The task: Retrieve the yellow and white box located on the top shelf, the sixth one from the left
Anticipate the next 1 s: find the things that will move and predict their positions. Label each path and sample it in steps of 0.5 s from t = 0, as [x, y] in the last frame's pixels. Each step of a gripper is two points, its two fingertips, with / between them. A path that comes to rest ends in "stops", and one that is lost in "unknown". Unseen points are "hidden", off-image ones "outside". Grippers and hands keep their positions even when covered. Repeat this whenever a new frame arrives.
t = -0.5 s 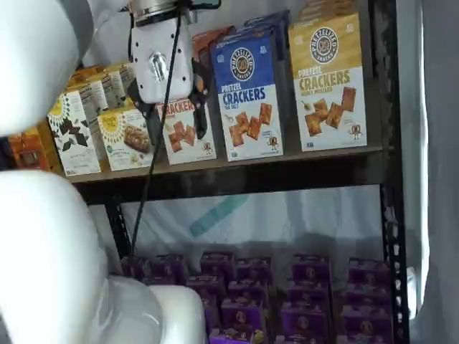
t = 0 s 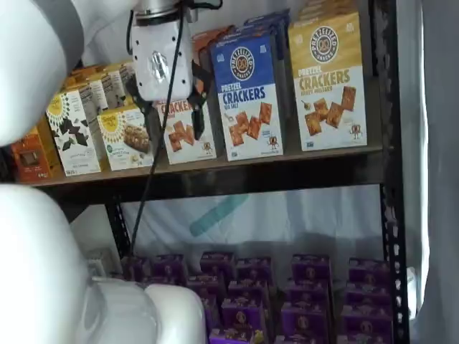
gripper: [156, 135]/[197, 136] [180, 138]/[220, 131] [224, 125]/[265, 112]

